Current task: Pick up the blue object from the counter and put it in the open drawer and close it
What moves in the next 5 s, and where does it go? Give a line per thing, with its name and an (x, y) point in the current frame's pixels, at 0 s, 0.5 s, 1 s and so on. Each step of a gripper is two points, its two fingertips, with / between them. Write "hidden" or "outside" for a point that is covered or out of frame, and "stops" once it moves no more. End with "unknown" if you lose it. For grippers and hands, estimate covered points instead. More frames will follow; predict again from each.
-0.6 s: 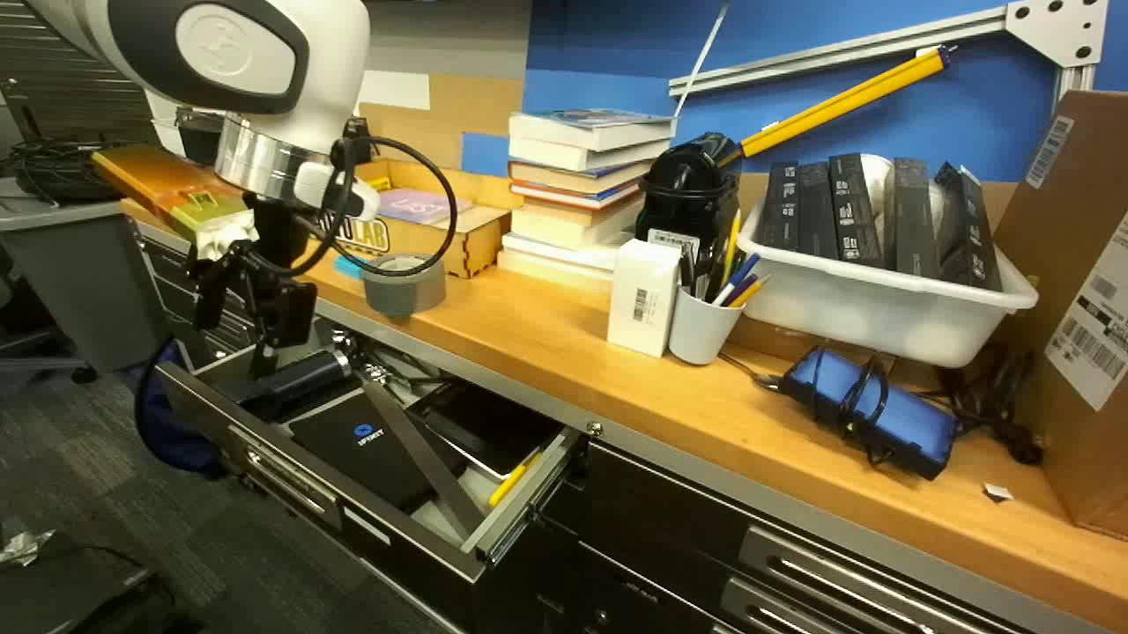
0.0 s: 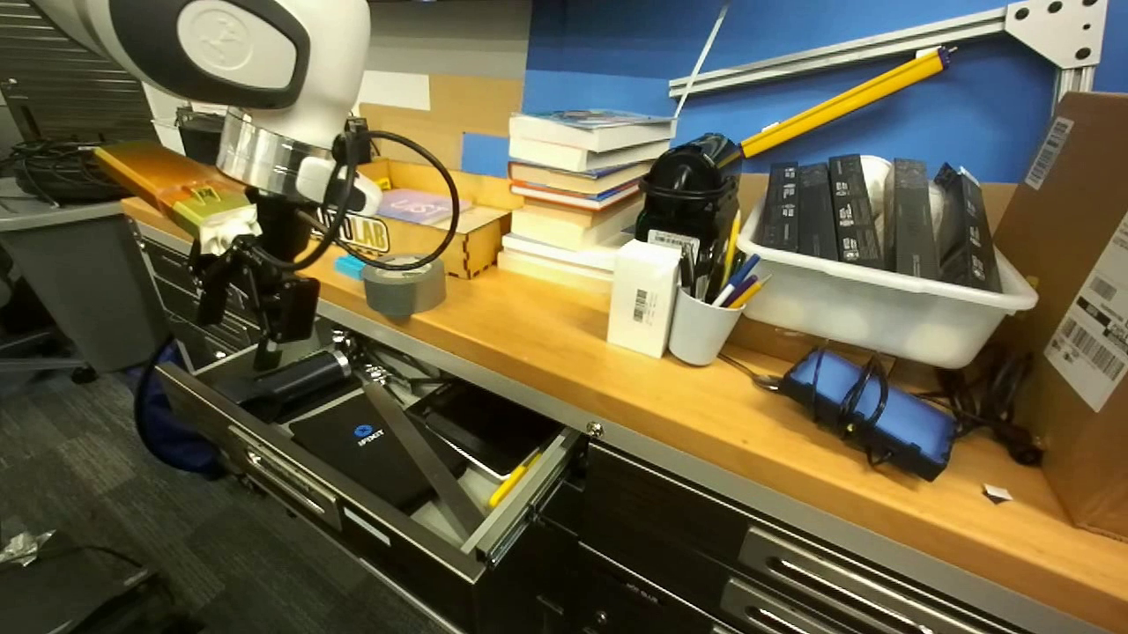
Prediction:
blue toy block: (351, 266) (351, 266) (351, 266) (351, 266) (351, 266) (351, 266) (351, 266) (351, 266) (335, 286) (306, 324) (301, 365)
gripper: (265, 368)/(212, 327) (265, 368)/(212, 327) (265, 369)/(212, 328) (285, 327)/(235, 296) (276, 285)/(233, 264) (318, 270)/(284, 254) (352, 269)/(323, 250) (373, 277)/(347, 258) (361, 274)/(342, 260) (305, 309)/(288, 294) (304, 378)/(302, 355)

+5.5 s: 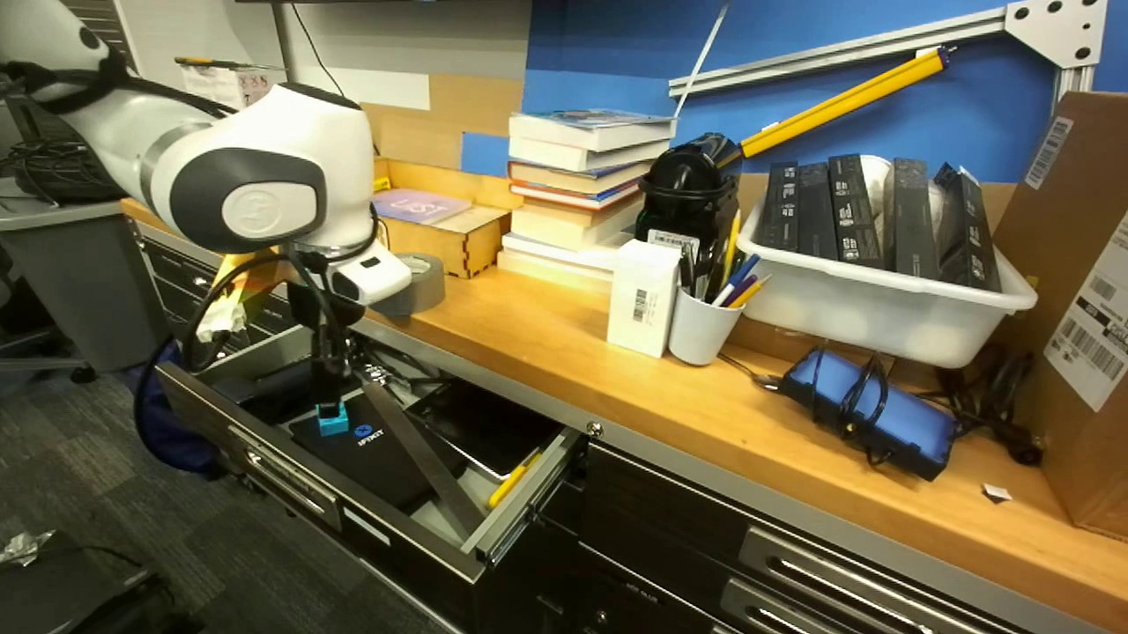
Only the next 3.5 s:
blue toy block: (331, 412) (331, 412) (331, 412) (340, 406) (354, 394) hidden hidden hidden
black drawer with metal handle: (367, 444) (367, 444) (367, 444) (375, 439) (406, 420) (438, 403) (448, 398) (448, 398)
gripper: (329, 415)/(332, 370) (239, 458)/(239, 406) (229, 489)/(210, 443) (225, 506)/(188, 471) (264, 477)/(242, 439) (322, 447)/(315, 406) (337, 437)/(342, 394) (323, 433)/(330, 387)

